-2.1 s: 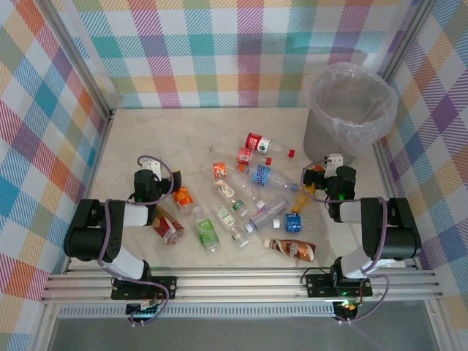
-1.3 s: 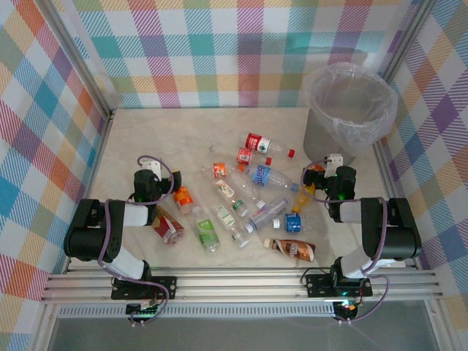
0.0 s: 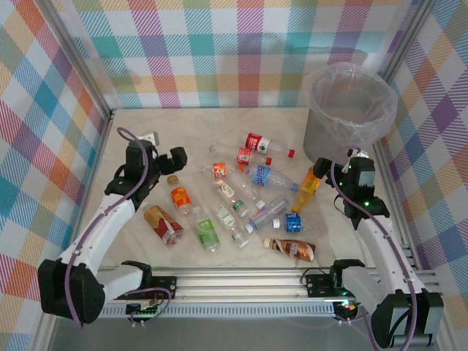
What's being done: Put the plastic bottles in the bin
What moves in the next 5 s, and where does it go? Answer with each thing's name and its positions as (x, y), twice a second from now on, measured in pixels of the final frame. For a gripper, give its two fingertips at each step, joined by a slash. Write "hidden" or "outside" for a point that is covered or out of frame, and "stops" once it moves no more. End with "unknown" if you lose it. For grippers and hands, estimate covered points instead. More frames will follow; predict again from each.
orange juice bottle: (306, 188) (306, 188) (306, 188) (306, 188) (306, 188) (307, 188) (309, 178) (313, 162) (319, 142) (331, 112) (342, 82)
robot's left gripper: (156, 159)/(181, 152) (180, 172)/(199, 168) (189, 182)/(204, 186) (189, 180)/(203, 186) (188, 180)/(203, 185) (188, 180)/(203, 184) (189, 180)/(205, 183) (201, 182)/(217, 186) (198, 178)/(214, 185) (199, 155)/(214, 168) (208, 146)/(221, 160)
robot's right gripper: (321, 162)/(345, 172) (316, 175)/(336, 188) (314, 176)/(329, 189) (311, 173)/(324, 185) (308, 174)/(320, 186) (307, 174)/(318, 183) (312, 163)/(322, 172) (307, 159)/(317, 166) (316, 123)/(330, 127) (328, 90)/(347, 92) (344, 62)/(363, 65)

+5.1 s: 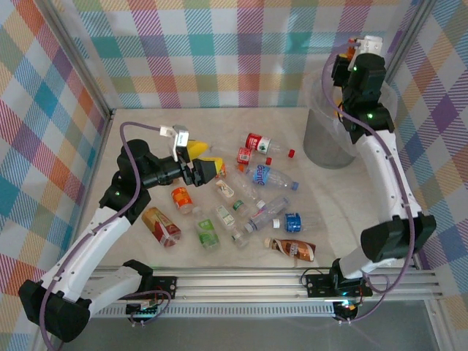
orange juice bottle: (344, 76) (350, 81) (345, 92) (338, 107) (336, 116) (335, 119) hidden (334, 118) stops
robot's left gripper: (208, 147)/(222, 160) (210, 150)/(224, 164) (211, 153)/(225, 166) (211, 156)/(225, 168) (211, 156)/(225, 168) (211, 155)/(225, 167) (211, 157)/(225, 169) (213, 160)/(226, 175) (214, 166)/(227, 181) stops
robot's right gripper: (346, 57)/(366, 60) (353, 58)/(371, 61) (341, 84)/(356, 87) (333, 99)/(349, 102) (333, 95)/(353, 99) (342, 82)/(364, 87) (332, 100)/(354, 104) (296, 157)/(315, 157) (278, 190)/(297, 192) (297, 201)/(321, 213) (299, 214)/(320, 231)

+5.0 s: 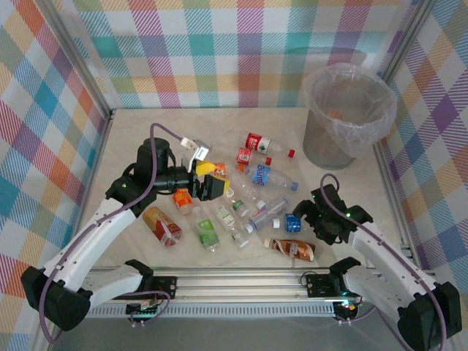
orange juice bottle: (334, 118) (334, 118) (334, 118) (334, 118) (334, 118) hidden hidden (334, 118) (334, 118) (334, 118) (333, 135)
clear bottle with blue label and white cap: (298, 223) (300, 223) (300, 217) (305, 197) (309, 169) (314, 122) (327, 83) (334, 76) (336, 80) (339, 99) hidden
robot's right gripper: (299, 214)/(320, 231) (298, 212)/(314, 232) (303, 204)/(313, 223) (307, 203)/(315, 217) (312, 151)/(323, 161) (312, 99)/(329, 103) (331, 57)/(349, 62) (342, 55)/(358, 62) (341, 60)/(356, 67) (340, 66)/(356, 75) (336, 68)/(354, 79)

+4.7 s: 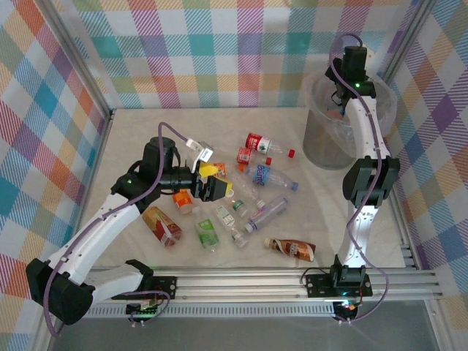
orange juice bottle: (334, 118) (333, 146) hidden hidden hidden hidden hidden hidden hidden hidden hidden
brown coffee bottle: (292, 249) (292, 249) (292, 249) (292, 249) (292, 249) (292, 249) (292, 249) (292, 249) (295, 245) (299, 240) (301, 238)
robot's left gripper: (218, 171)/(231, 186) (218, 171)/(231, 186) (218, 171)/(231, 186) (217, 170)/(230, 186) (218, 171)/(230, 187) (227, 178)/(232, 194) stops
robot's right gripper: (338, 67)/(356, 77) (335, 69)/(353, 79) (336, 61)/(357, 69) (332, 86)/(354, 94) (318, 152)/(340, 163) (296, 198)/(320, 209) (285, 221)/(308, 233) (273, 239)/(296, 249) (273, 244)/(298, 253) (281, 232)/(306, 240) (286, 221)/(312, 227)

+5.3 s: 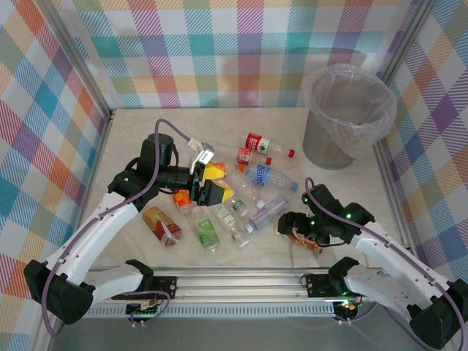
brown coffee bottle: (301, 238) (296, 247) (292, 248) (290, 246) (292, 213) (296, 164) (309, 106) (325, 82) (326, 94) (327, 106) hidden
robot's left gripper: (224, 175)/(231, 192) (224, 175)/(231, 192) (224, 175)/(231, 192) (224, 175)/(231, 192) (223, 174)/(231, 192) (213, 165)/(226, 183) (209, 160)/(225, 176) stops
robot's right gripper: (282, 228)/(307, 234) (279, 247)/(305, 251) (279, 235)/(303, 241) (283, 230)/(298, 233) (285, 205)/(300, 207) (288, 143)/(306, 143) (306, 79)/(326, 78) (332, 55)/(351, 56) (328, 85)/(343, 86) (320, 98)/(340, 100) (319, 90)/(340, 93)

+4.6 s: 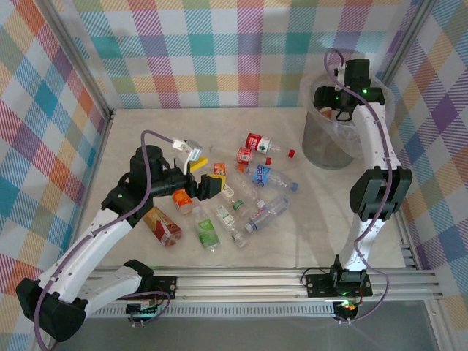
brown coffee bottle: (328, 108) hidden (355, 124) (355, 124) (355, 124) (355, 124) (355, 124) (355, 124) hidden hidden hidden
clear bluish bottle with pale label: (268, 214) (268, 214) (268, 214) (268, 214) (268, 214) (268, 214) (269, 214) (284, 206) (305, 176) (323, 133) (337, 102)
robot's left gripper: (208, 161)/(225, 178) (209, 163)/(225, 180) (217, 170)/(229, 188) (219, 174)/(229, 191) (222, 176)/(232, 194) (222, 176)/(232, 194) (222, 176)/(232, 194) (222, 176)/(232, 194) (223, 176)/(233, 194) (216, 171)/(229, 190) (210, 164)/(226, 182)
robot's right gripper: (319, 98)/(340, 101) (319, 89)/(340, 93) (309, 127)/(330, 133) (289, 189)/(308, 200) (271, 201)/(289, 215) (266, 201)/(280, 213) (268, 201)/(280, 212) (284, 193)/(295, 202) (309, 166)/(324, 173) (324, 115)/(345, 118) (355, 66)/(376, 69)

